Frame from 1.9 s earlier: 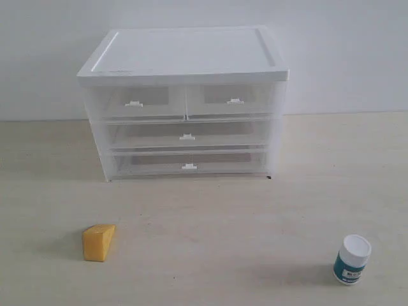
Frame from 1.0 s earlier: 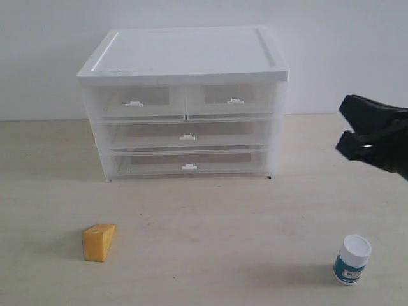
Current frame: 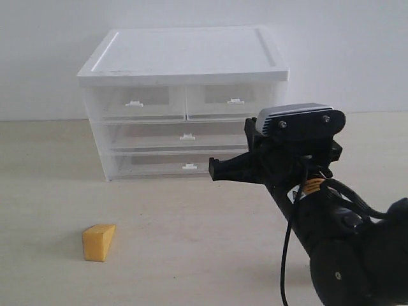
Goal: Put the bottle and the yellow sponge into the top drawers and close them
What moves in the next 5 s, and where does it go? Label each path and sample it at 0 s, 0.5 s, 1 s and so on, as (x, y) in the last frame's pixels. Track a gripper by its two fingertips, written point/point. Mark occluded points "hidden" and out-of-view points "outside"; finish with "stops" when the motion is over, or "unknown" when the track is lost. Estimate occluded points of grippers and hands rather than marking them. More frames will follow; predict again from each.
small clear plastic drawer: (231, 100) (231, 100) (231, 100) (231, 100) (231, 100) (231, 100) (236, 108) (240, 117) (243, 127) (244, 133) (244, 133)
robot's right gripper: (250, 122)/(250, 122) (233, 109)/(268, 107) (213, 111)/(246, 107) (225, 100)/(257, 98) (229, 98)/(247, 97) (228, 102)/(245, 101) (232, 111)/(250, 109) (238, 135)/(258, 132) (237, 153)/(257, 151) (224, 163)/(257, 158) (215, 200)/(260, 187)

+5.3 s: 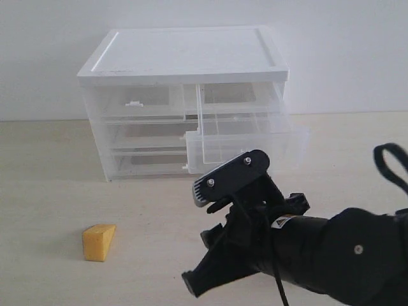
white bottle with teal label: hidden hidden hidden (352, 259) (352, 259) (364, 258) (378, 226) (353, 137) (272, 83) (241, 90) (234, 95)
robot's right gripper: (205, 237)/(229, 221) (302, 297)/(302, 297) (385, 221)/(385, 221) (346, 230)/(382, 205) (332, 257)/(365, 235) (340, 256)/(357, 246) (344, 246)/(361, 235) (346, 109)/(363, 93) (241, 76)/(252, 59) (225, 82)/(230, 70) (220, 88)/(224, 78)

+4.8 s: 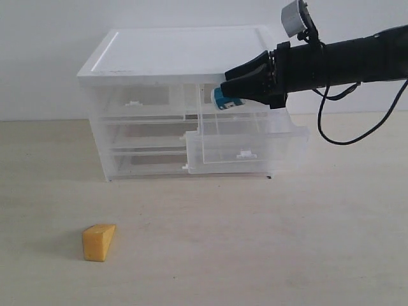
white bottle with teal label: (235, 96) (234, 94) (250, 142) (250, 142) (250, 142) (250, 142) (250, 142) (252, 138) hidden hidden (242, 121)
small clear plastic drawer: (244, 133) (244, 133) (244, 133) (244, 133) (244, 133) (244, 133) (244, 133) (247, 131) (244, 122) (239, 119) (235, 117)
robot's right gripper: (220, 90)/(224, 80) (219, 89)/(224, 77) (219, 60)/(226, 48) (304, 73)/(304, 73) (318, 111)/(318, 111) (280, 162)/(280, 161) (247, 183)/(282, 168) (231, 167)/(266, 157) (222, 144)/(257, 137) (209, 136)/(244, 129) (222, 169)/(254, 155)

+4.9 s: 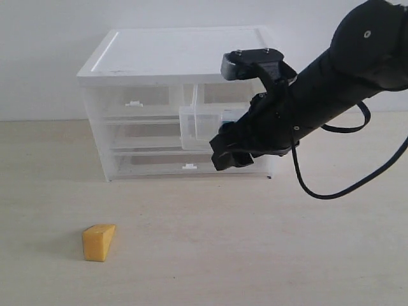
white bottle with teal label: (242, 121) (242, 121) hidden hidden (238, 98) stops
small clear plastic drawer: (235, 117) (235, 117) (234, 113) (231, 100) stops
robot's right gripper: (215, 163)/(248, 151) (240, 153)/(240, 153) (232, 125)/(232, 125) (228, 83)/(228, 83) (231, 85)/(231, 84) (380, 109)/(381, 109) outside outside outside outside outside

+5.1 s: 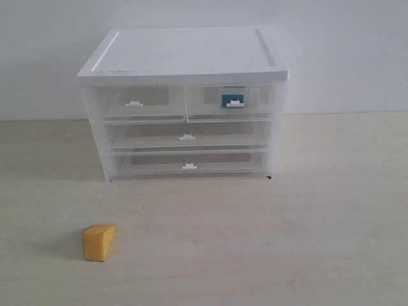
robot's left gripper: outside outside outside outside outside outside (78, 123)/(81, 123) (115, 130)/(117, 130) (142, 121)/(145, 121) (113, 117)/(151, 120) (112, 104)/(147, 104)

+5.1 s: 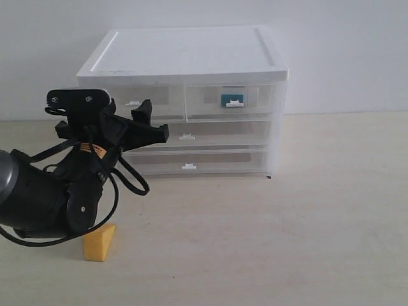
small clear plastic drawer: (137, 102) (137, 102) (137, 102) (135, 104) (132, 111) (130, 122) (129, 128) (128, 134) (127, 140) stops
robot's left gripper: (112, 102)/(147, 103) (122, 105)/(155, 106) (124, 102)/(145, 102) (123, 103)/(141, 103) (113, 115)/(132, 116) (119, 133)/(140, 133) (121, 158)/(143, 158) (104, 170)/(141, 171) (95, 171)/(153, 176) (72, 212)/(129, 236) (55, 219)/(77, 232)

